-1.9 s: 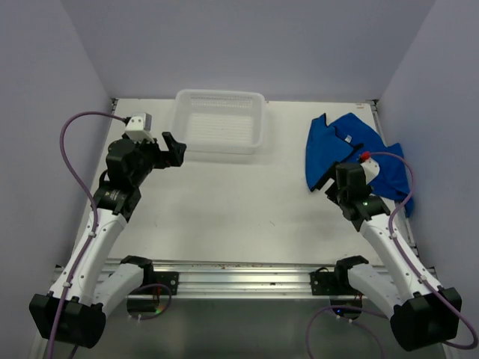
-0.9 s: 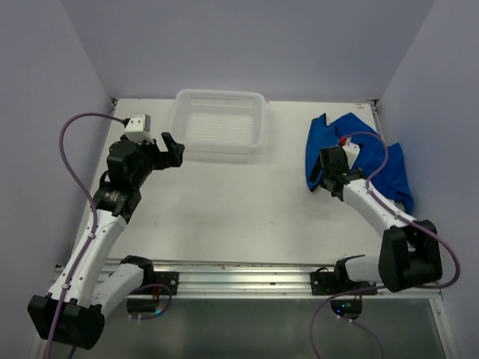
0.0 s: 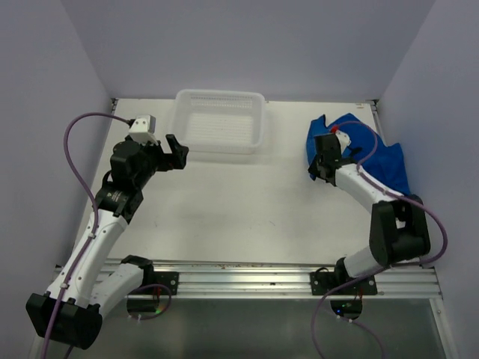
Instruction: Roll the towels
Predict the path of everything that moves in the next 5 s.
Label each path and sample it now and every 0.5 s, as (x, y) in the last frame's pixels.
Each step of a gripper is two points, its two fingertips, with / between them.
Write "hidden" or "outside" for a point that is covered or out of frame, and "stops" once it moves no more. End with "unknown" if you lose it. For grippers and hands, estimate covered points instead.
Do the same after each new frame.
blue and black towel: (327, 147) (285, 176) (254, 201) (247, 212) (247, 212) (246, 212) (246, 212) (252, 204) (258, 206) stops
robot's left gripper: (161, 148)/(187, 148) (160, 148)/(186, 148) (156, 147)/(183, 146) (173, 148)/(197, 152) (185, 152)/(208, 159) (185, 152)/(208, 159) (184, 152)/(208, 159) (191, 154)/(214, 163) (209, 194)/(228, 205) (237, 229)/(256, 248) (250, 235)/(266, 254)
robot's right gripper: (315, 170)/(316, 170) (287, 173)/(288, 173) (223, 234)/(238, 224) (275, 198)/(288, 199) (291, 210)/(302, 212) (286, 213)/(292, 214) (288, 211)/(288, 211) (283, 176)/(283, 176) (286, 165)/(286, 165) (289, 173)/(289, 173) (292, 174)/(292, 174)

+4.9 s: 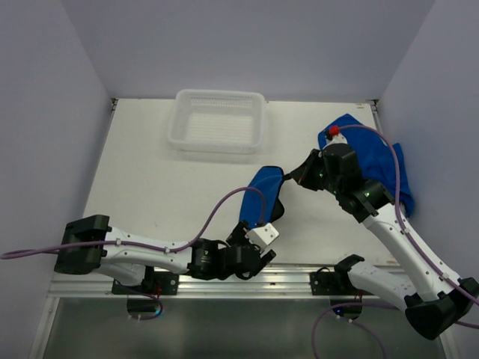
blue and black towel: (260, 205) (261, 204) (261, 204) (263, 205) (267, 203) (273, 212) (276, 216) stops
robot's left gripper: (248, 236)/(265, 254) (251, 237)/(263, 253) (253, 242)/(263, 255) (254, 248)/(254, 248) (249, 237)/(249, 237) (229, 215)/(229, 215) (243, 223)/(262, 238) (274, 242)/(291, 262) (283, 251)/(293, 266) (281, 249)/(290, 261) (281, 248)/(288, 258)
robot's right gripper: (292, 173)/(292, 173) (294, 175)/(294, 175) (295, 175)/(295, 175) (297, 177)/(297, 177) (298, 177)/(298, 177) (304, 176)/(304, 176) (307, 181)/(307, 181) stops

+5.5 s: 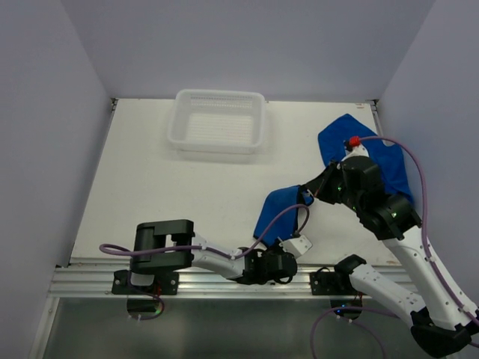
blue and black towel: (279, 215) (278, 218) (251, 214) (256, 218) (247, 216) (236, 211) (236, 202) (236, 207) (234, 211) stops
robot's left gripper: (283, 250)/(283, 250) (257, 218)/(257, 218) (219, 208)/(219, 208) (214, 207)/(214, 207) (212, 208)/(212, 208) (207, 185)/(207, 185) (205, 182)/(205, 182) (198, 193)/(199, 193) (194, 193)/(199, 194) (196, 201)/(196, 201) (195, 202)/(195, 202)
robot's right gripper: (308, 184)/(308, 184) (312, 189)/(312, 189) (316, 187)/(316, 187) (327, 185)/(327, 185) (315, 188)/(315, 188) (290, 172)/(290, 172) (283, 159)/(283, 159) (280, 169)/(280, 169) (281, 180)/(281, 180) (282, 189)/(282, 189) (281, 192)/(281, 192)

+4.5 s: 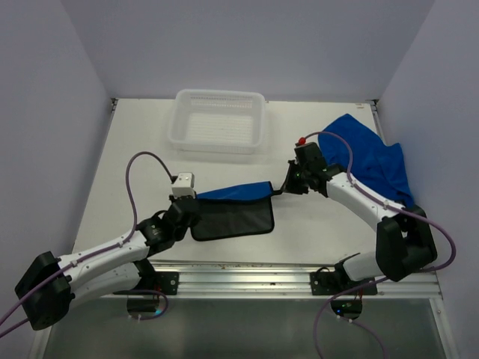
robot's left gripper: (196, 201)/(196, 201) (195, 202)/(195, 202) (189, 203)/(189, 203) (190, 209)/(190, 209) (191, 213)/(191, 213) (191, 215)/(191, 215) (190, 211)/(192, 210) (187, 208)/(190, 207) (186, 208)/(190, 207) (184, 208)/(192, 207) (182, 190)/(195, 188)
robot's right gripper: (282, 189)/(282, 189) (281, 193)/(281, 193) (279, 202)/(279, 202) (281, 213)/(281, 213) (277, 221)/(277, 221) (280, 217)/(280, 217) (280, 218)/(280, 218) (280, 218)/(280, 218) (280, 217)/(282, 217) (279, 211)/(286, 211) (230, 215)/(237, 212)

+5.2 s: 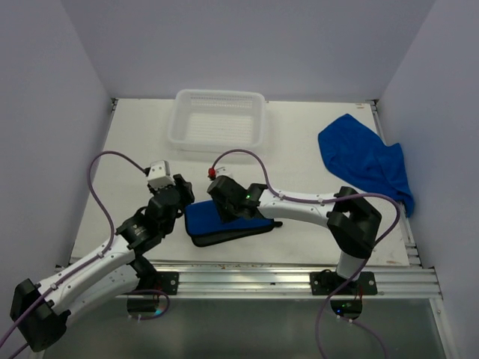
robot's left gripper: (176, 186)/(189, 183) (158, 180)/(174, 173) (142, 183)/(159, 173) (139, 186)/(156, 175) (137, 186)/(154, 175) (139, 186)/(156, 175) (139, 185)/(156, 174) (137, 187)/(153, 175) stops
robot's right gripper: (222, 217)/(227, 214) (203, 227)/(208, 223) (186, 233)/(190, 229) (184, 234)/(187, 230) (186, 234)/(189, 230) (185, 233)/(188, 229) (187, 231)/(190, 228) (187, 233)/(190, 228) (187, 233)/(191, 228) (189, 230)/(190, 229) (191, 228)/(191, 228)

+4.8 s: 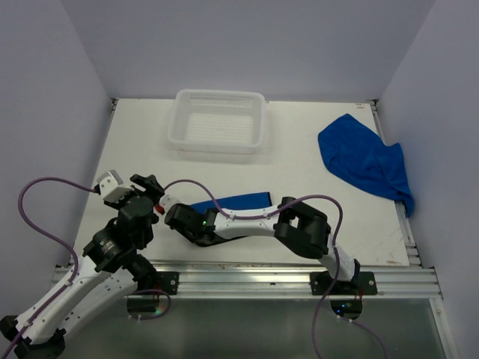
blue and black towel: (231, 218) (231, 218) (231, 218) (232, 220) (233, 222) (235, 224) stops
robot's left gripper: (136, 188)/(152, 176) (136, 187)/(151, 175) (136, 187)/(152, 175) (136, 187)/(152, 175) (138, 187)/(154, 175) (139, 187)/(155, 176) (148, 187)/(164, 177) (166, 194)/(176, 188) (197, 207)/(197, 207) (209, 218)/(209, 218) (209, 231)/(209, 231)
robot's right gripper: (190, 229)/(190, 229) (192, 224)/(192, 224) (192, 228)/(192, 228) (200, 228)/(200, 228) (201, 235)/(201, 235) (214, 249)/(214, 249) (212, 256)/(212, 256) stops

